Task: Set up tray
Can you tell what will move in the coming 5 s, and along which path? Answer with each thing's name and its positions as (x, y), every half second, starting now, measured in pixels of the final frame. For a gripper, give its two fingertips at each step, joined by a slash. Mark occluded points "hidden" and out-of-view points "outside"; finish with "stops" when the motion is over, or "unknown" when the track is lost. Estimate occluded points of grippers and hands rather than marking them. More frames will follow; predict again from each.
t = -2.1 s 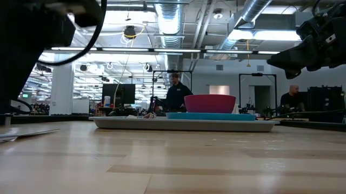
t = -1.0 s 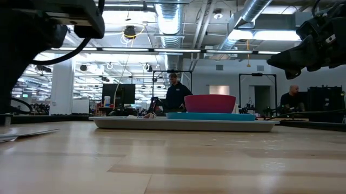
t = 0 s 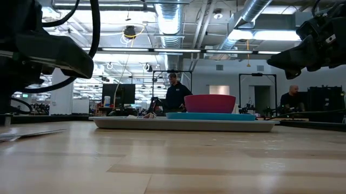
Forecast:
gray plastic knife: (26, 134) (26, 135) (32, 136) (61, 92) (103, 86) (140, 86) (145, 107) hidden hidden hidden hidden
robot's left gripper: outside outside outside (71, 91)/(74, 91) (123, 71)/(125, 71) (142, 85)/(144, 85) (143, 110)/(144, 110) (143, 123)/(145, 122) (142, 123)/(153, 119) (158, 87)/(167, 85) (137, 21)/(144, 17)

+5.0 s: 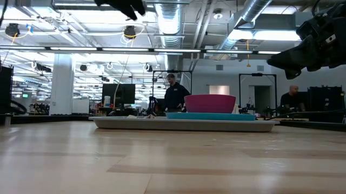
robot's left gripper: (137, 21)/(144, 17) (110, 12)/(107, 1) (75, 12)/(61, 1) outside (51, 20)/(26, 10) (51, 20)/(26, 12) (51, 21)/(27, 12) (54, 21)/(31, 14) (72, 28)/(58, 23) (75, 30)/(61, 25) (74, 30)/(61, 24)

